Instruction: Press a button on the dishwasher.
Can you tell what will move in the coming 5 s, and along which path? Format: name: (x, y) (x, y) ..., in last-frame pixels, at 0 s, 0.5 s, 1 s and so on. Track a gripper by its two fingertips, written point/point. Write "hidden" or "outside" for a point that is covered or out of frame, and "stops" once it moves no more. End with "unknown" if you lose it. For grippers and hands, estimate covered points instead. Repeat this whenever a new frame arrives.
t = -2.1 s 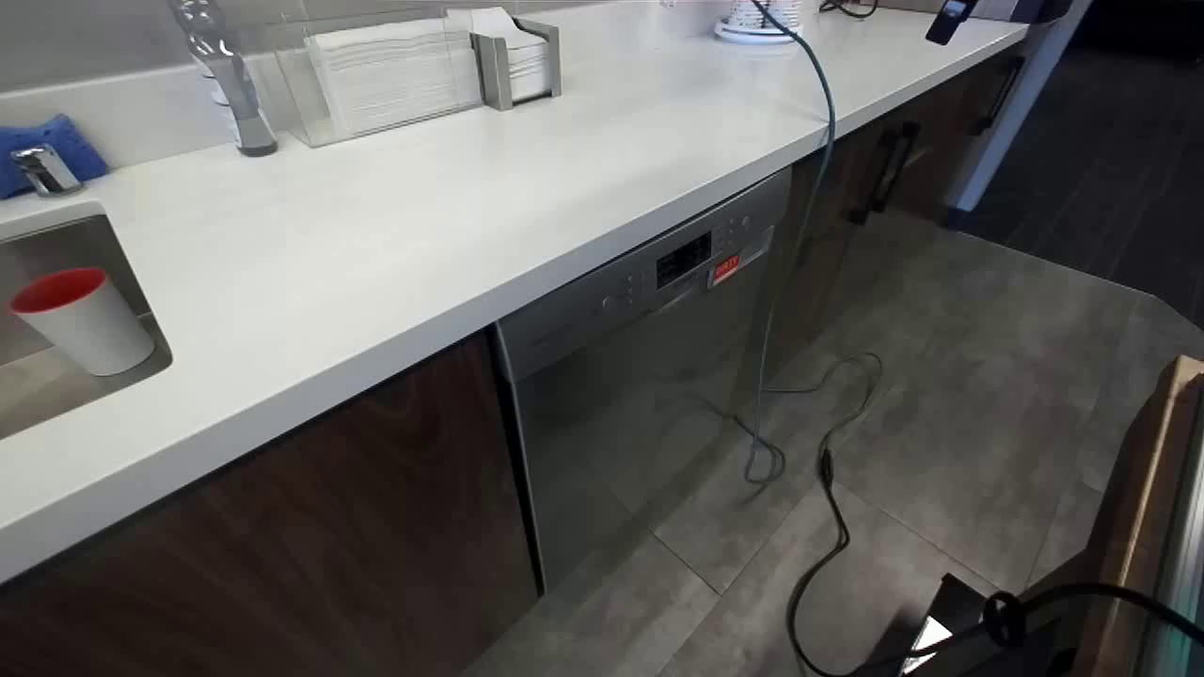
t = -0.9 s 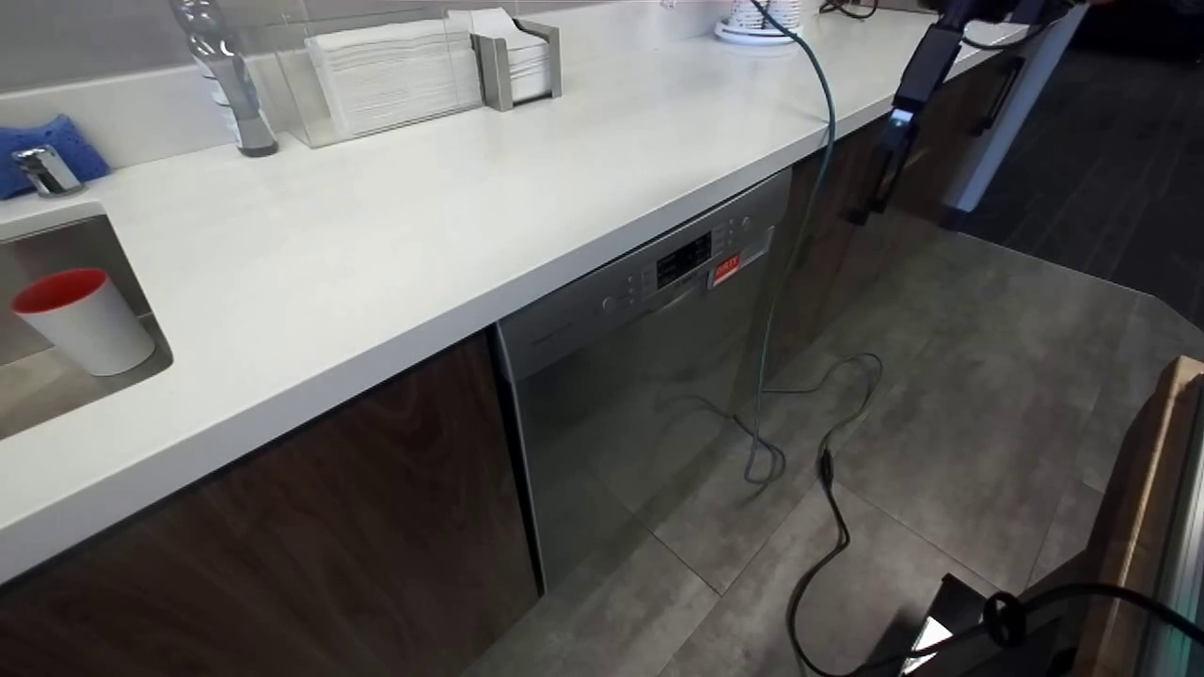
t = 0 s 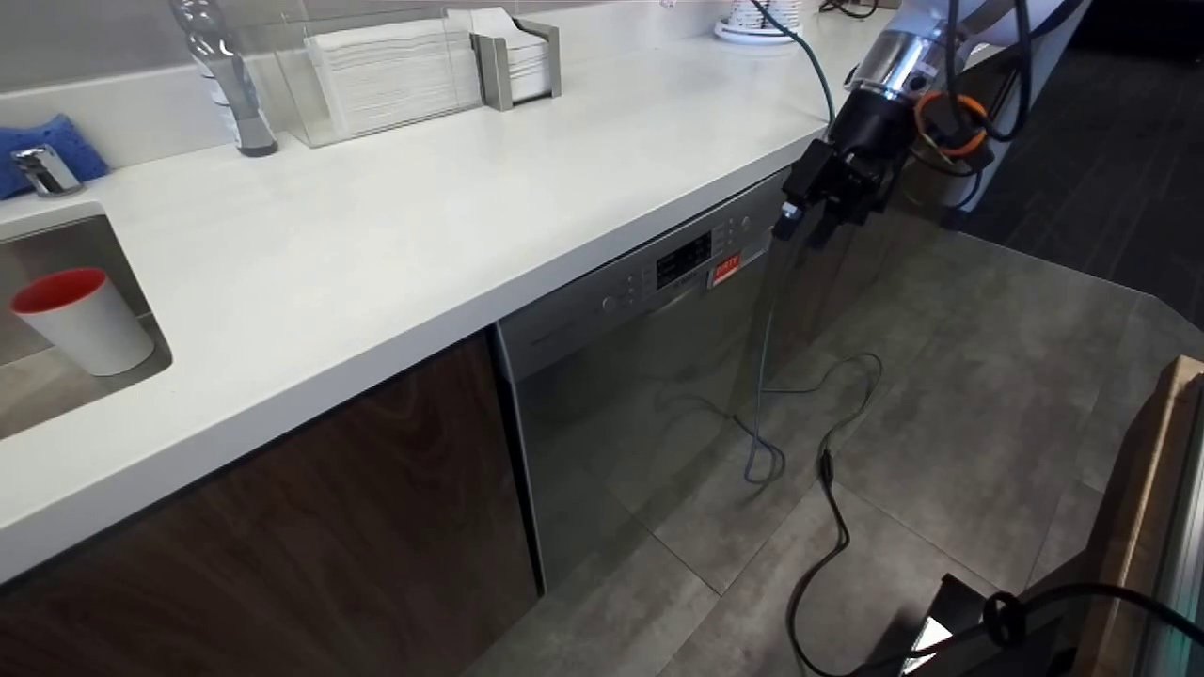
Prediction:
gripper: (815, 247)/(784, 239) (791, 257)/(752, 245) (786, 259)/(746, 247) (787, 265)/(744, 244) (785, 272)/(740, 241) (766, 269)/(739, 245) (749, 262)/(747, 260) (745, 252)/(745, 252) (741, 253)/(740, 252) (733, 253)/(733, 252) (729, 248)/(728, 247)

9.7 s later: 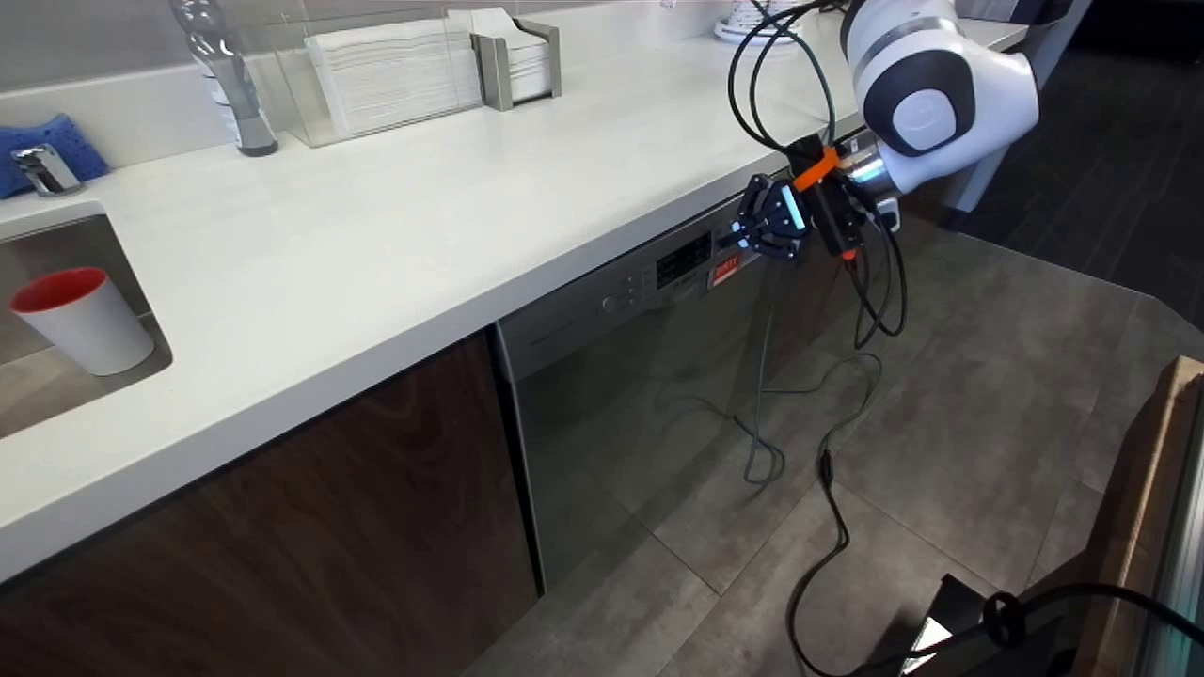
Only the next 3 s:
gripper: (724, 245)/(723, 245) (743, 245)/(743, 244) (776, 258)/(758, 249) (818, 245)/(775, 242) (839, 223)/(801, 240) (841, 187)/(813, 212) (843, 179)/(815, 204)

